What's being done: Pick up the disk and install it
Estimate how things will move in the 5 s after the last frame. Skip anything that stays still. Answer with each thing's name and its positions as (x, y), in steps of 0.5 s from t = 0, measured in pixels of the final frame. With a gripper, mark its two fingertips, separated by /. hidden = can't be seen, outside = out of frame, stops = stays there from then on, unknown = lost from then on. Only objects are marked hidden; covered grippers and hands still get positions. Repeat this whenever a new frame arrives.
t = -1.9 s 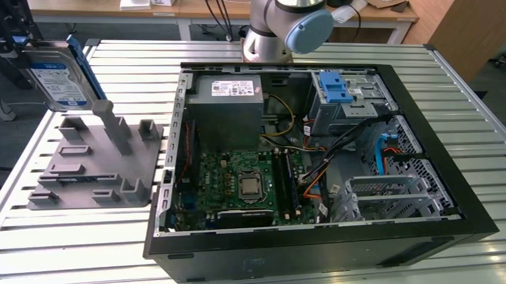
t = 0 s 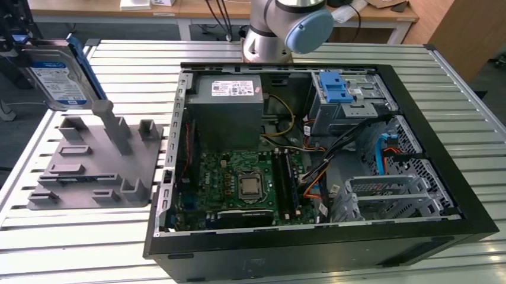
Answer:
gripper: (35, 59)/(27, 68) (36, 59)/(28, 68) (36, 59)/(29, 68) (36, 58)/(28, 67) (34, 56)/(26, 65) (33, 54)/(25, 63) (32, 52)/(24, 62) stops

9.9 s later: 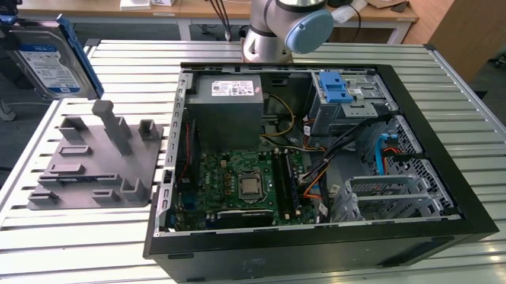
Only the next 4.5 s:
hard disk in blue caddy: (55, 59) (54, 58) (53, 57) (52, 56) (51, 53) (49, 50) (48, 48) (46, 45) (45, 43) (43, 41)
gripper: (25, 42)/(16, 52) (24, 41)/(16, 51) (23, 40)/(15, 49) (22, 38)/(13, 48) (20, 35)/(11, 45) (18, 33)/(9, 42) (16, 30)/(7, 39) (14, 27)/(5, 36) (13, 24)/(3, 34) (11, 21)/(1, 30)

